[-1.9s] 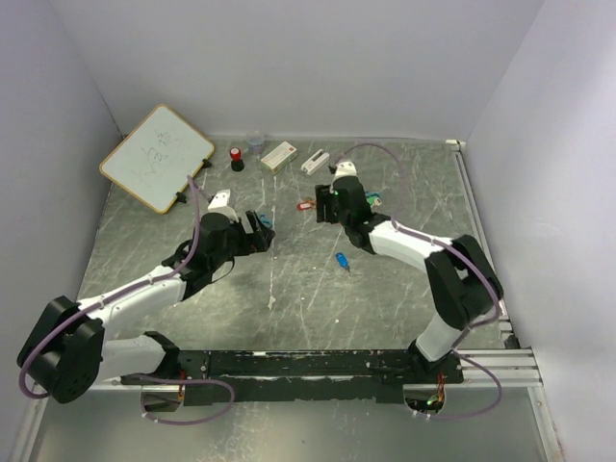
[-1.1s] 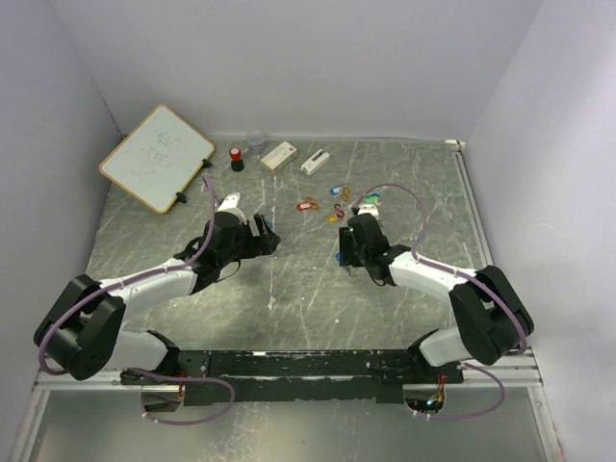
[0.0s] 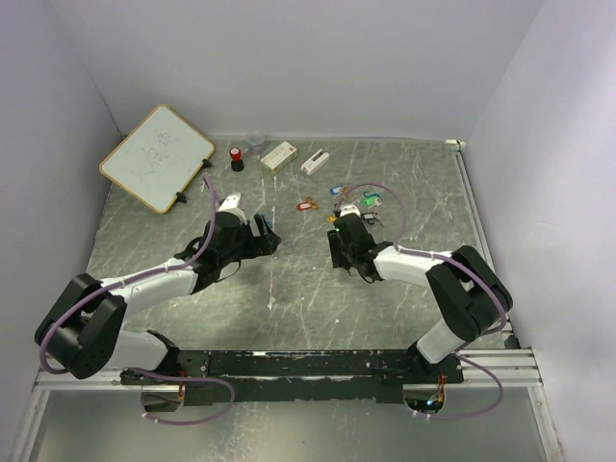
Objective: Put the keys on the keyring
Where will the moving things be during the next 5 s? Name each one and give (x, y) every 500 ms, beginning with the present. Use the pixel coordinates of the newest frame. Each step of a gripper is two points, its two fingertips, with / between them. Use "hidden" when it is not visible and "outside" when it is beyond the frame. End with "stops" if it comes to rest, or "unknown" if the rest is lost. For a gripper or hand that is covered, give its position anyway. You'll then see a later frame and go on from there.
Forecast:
key with blue tag: (344, 262) (344, 262) (344, 262) (344, 262) (343, 261) (343, 261) (343, 261) (343, 261) (346, 256) (348, 241) (350, 237)
robot's right gripper: (334, 257)/(346, 254) (335, 257)/(343, 256) (337, 255)/(342, 254) (332, 243)/(343, 241) (342, 259)/(353, 259) (344, 264)/(352, 264) (344, 263)/(351, 264) (346, 265)/(349, 265) (350, 259)/(351, 259) (352, 233)/(353, 233) (354, 234)/(355, 233)

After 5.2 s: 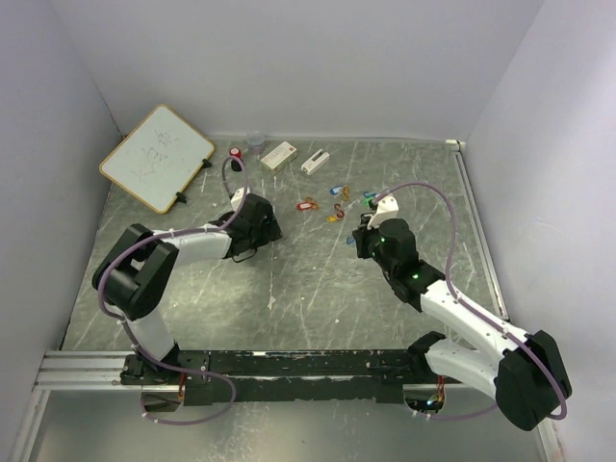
key with blue tag: (351, 239) (351, 238) (350, 238) (350, 238) (350, 238) (350, 238) (350, 238) (345, 239) (320, 234) (303, 226) (302, 222)
blue carabiner keyring: hidden hidden hidden hidden hidden hidden hidden (271, 215) (281, 197) (288, 184) (285, 189)
robot's left gripper: (255, 241)/(278, 232) (257, 229)/(278, 219) (257, 230)/(275, 221) (258, 229)/(272, 222) (259, 227)/(273, 220) (261, 225)/(272, 220) (266, 222)/(266, 222) (263, 225)/(263, 225) (277, 210)/(277, 210) (287, 196)/(287, 196) (278, 198)/(278, 198)
robot's right gripper: (354, 232)/(355, 232) (354, 231)/(355, 231) (355, 231)/(356, 231) (355, 231)/(356, 231) (355, 231)/(356, 231) (355, 231)/(356, 231) (355, 231)/(356, 231) (352, 231)/(352, 231) (323, 238)/(324, 237) (300, 211)/(301, 211) (301, 210)/(301, 209)

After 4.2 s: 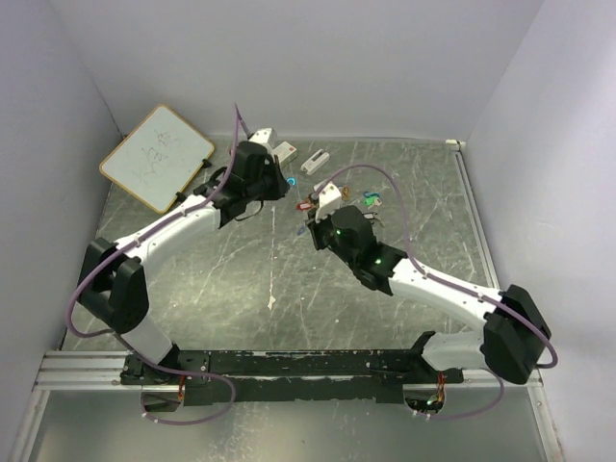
blue carabiner keyring: (289, 182) (287, 187) (284, 191) (284, 196) (287, 202) (290, 206) (293, 205) (295, 206) (297, 207) (297, 209) (297, 213)
robot's left gripper: (288, 187)/(288, 187) (283, 199)/(283, 199) (280, 199)/(280, 199) (282, 200)/(282, 200) (286, 205)/(286, 205) (289, 208)/(289, 208) (292, 209)/(292, 209) (295, 209)/(295, 209) (298, 209)/(298, 209) stops
robot's right gripper: (307, 221)/(307, 221) (299, 207)/(300, 207) (300, 212)/(301, 211) (299, 208)/(300, 208) (300, 209)/(301, 209) (300, 210)/(301, 210) (299, 212)/(300, 211) (299, 211)/(299, 210) (300, 210)/(301, 210) stops

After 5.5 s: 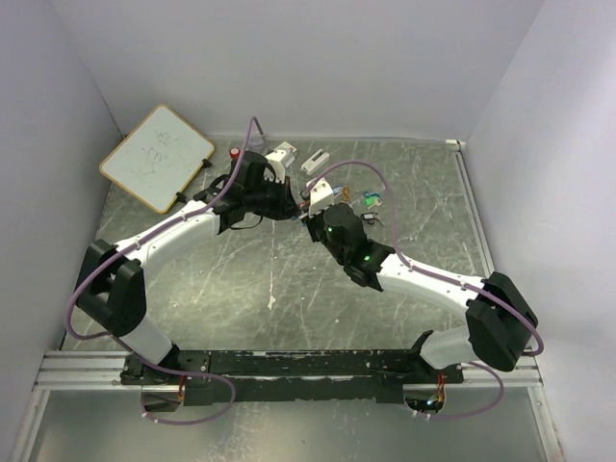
key with blue tag: (304, 220) (307, 218) (310, 216) (316, 217) (316, 217) hidden (314, 227) (314, 234) (314, 240) stops
blue carabiner keyring: (297, 215) (299, 216) (301, 217) (310, 219) (317, 214) (322, 212) (312, 227) (310, 231) (308, 235) stops
robot's left gripper: (301, 213)/(301, 213) (302, 213)/(302, 213) (304, 215)/(304, 215) (301, 215)/(312, 219) (294, 210)/(312, 216) (251, 196)/(280, 194) (226, 193)/(256, 186) (221, 193)/(251, 185) (220, 193)/(251, 184) (219, 192)/(249, 183) (204, 193)/(234, 182)
robot's right gripper: (306, 211)/(307, 210) (309, 210)/(310, 210) (314, 209)/(315, 209) (318, 208)/(319, 208) (321, 206)/(322, 206) (326, 206)/(327, 206) (315, 216)/(315, 216) (315, 220)/(316, 220) (311, 220)/(323, 216) (336, 188)/(371, 191) (378, 179)/(409, 201)

